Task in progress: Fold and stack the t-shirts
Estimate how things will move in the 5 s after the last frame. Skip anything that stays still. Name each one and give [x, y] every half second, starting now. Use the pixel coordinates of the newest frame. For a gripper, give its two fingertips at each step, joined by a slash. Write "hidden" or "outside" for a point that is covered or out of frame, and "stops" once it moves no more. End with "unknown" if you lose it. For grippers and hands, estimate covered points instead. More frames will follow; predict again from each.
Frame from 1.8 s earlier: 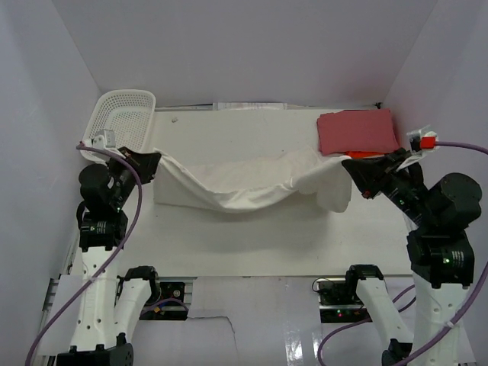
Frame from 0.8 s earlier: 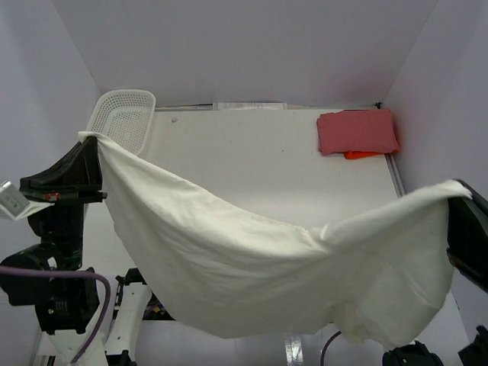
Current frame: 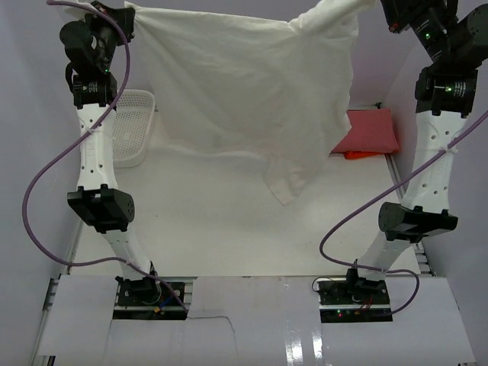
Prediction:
white t-shirt: [252, 91] [255, 123] [253, 171] [254, 180] [253, 181] [253, 180] [252, 176] [251, 174] stops
robot's left gripper: [130, 8]/[130, 8] [150, 108]/[150, 108] [175, 195]/[175, 195] [164, 219]/[164, 219] [162, 226]/[162, 226] [158, 218]/[158, 218] [159, 213]/[159, 213] [158, 195]/[158, 195] [159, 194]/[159, 194] [158, 191]/[158, 191] [151, 197]/[165, 187]
robot's right gripper: outside [345, 103]/[345, 103] [313, 218]/[313, 218] [326, 241]/[326, 241] [336, 237]/[336, 237] [337, 219]/[337, 219] [335, 184]/[335, 184] [330, 169]/[330, 169] [324, 162]/[324, 162] [317, 147]/[317, 147] [300, 147]/[317, 148]

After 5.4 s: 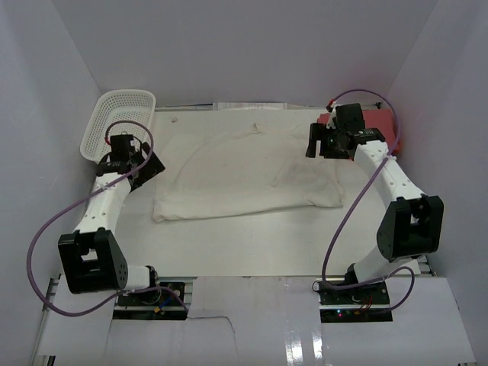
robot's left gripper: [142, 183]/[162, 170] [179, 182]/[200, 177] [189, 199]/[210, 195] [190, 199]/[211, 196] [194, 194]/[216, 190] [212, 150]/[232, 144] [214, 152]/[234, 146] [214, 153]/[234, 146] [214, 156]/[234, 150] [215, 158]/[235, 153] [217, 159]/[237, 154]
robot's right gripper: [307, 155]/[328, 156] [317, 186]/[334, 186] [329, 198]/[329, 198] [339, 201]/[344, 201] [311, 168]/[321, 168] [275, 169]/[286, 168] [280, 178]/[286, 177] [283, 174]/[285, 174] [287, 176]/[288, 176] [275, 187]/[279, 190] [276, 156]/[285, 159]

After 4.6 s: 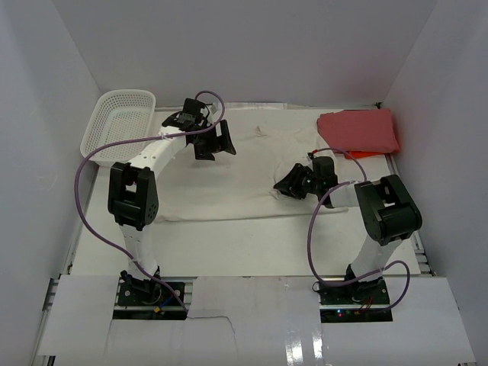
robot's right gripper: [275, 186]/[280, 190] [273, 152]/[283, 154] [267, 174]/[275, 172] [278, 179]/[286, 176] [276, 177]/[282, 174] [278, 179]/[278, 179] [284, 167]/[285, 167] [286, 173]/[286, 173] [296, 170]/[296, 170] [280, 157]/[280, 157] [281, 150]/[282, 150]

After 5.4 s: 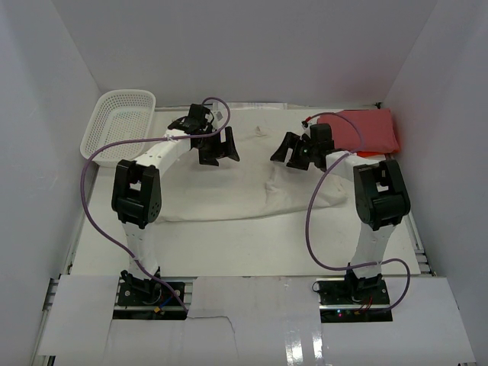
robot's left gripper: [220, 164]/[239, 160] [220, 164]/[239, 160] [221, 165]/[240, 160] [221, 164]/[240, 160] [221, 164]/[240, 160] [222, 165]/[241, 160] [222, 167]/[242, 163] [227, 199]/[248, 196] [223, 214]/[244, 210] [213, 215]/[233, 210] [213, 216]/[234, 211]
robot's right gripper: [272, 158]/[287, 164] [290, 138]/[306, 140] [292, 163]/[304, 162] [292, 167]/[302, 166] [298, 167]/[298, 167] [316, 160]/[316, 160] [305, 163]/[319, 163] [269, 153]/[281, 150] [274, 174]/[285, 171] [278, 174]/[288, 170] [279, 164]/[279, 164]

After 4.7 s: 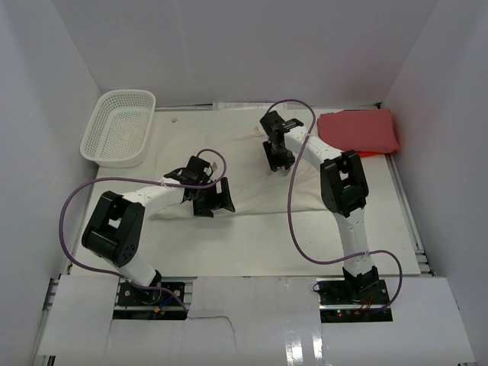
robot's left gripper: [213, 215]/[233, 211] [213, 216]/[234, 212] [213, 216]/[234, 212] [214, 216]/[235, 212] [229, 210]/[250, 209] [239, 215]/[260, 211] [247, 211]/[266, 205] stops
robot's right gripper: [277, 171]/[285, 168] [278, 164]/[278, 164] [265, 164]/[265, 164] [260, 157]/[266, 155] [266, 142]/[274, 140] [264, 173]/[276, 169] [260, 174]/[271, 169] [271, 173]/[281, 166] [270, 175]/[275, 171] [271, 169]/[271, 169] [271, 167]/[271, 167]

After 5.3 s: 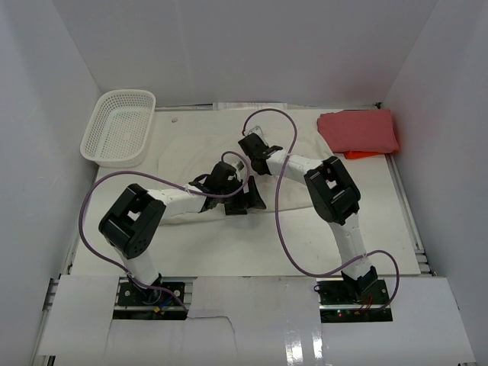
robot's left gripper: [246, 213]/[264, 208] [245, 213]/[264, 209] [246, 214]/[264, 209] [246, 214]/[264, 209] [246, 214]/[264, 209] [245, 214]/[264, 210] [231, 194]/[252, 189] [177, 193]/[197, 182] [175, 201]/[194, 190] [171, 206]/[191, 195] [175, 213]/[194, 202]
robot's right gripper: [270, 166]/[270, 166] [267, 164]/[267, 164] [267, 167]/[267, 167] [266, 164]/[266, 164] [258, 157]/[266, 155] [264, 155]/[273, 152] [306, 168]/[306, 168] [328, 194]/[328, 194] [338, 201]/[338, 201] [341, 200]/[341, 200] [343, 201]/[343, 201]

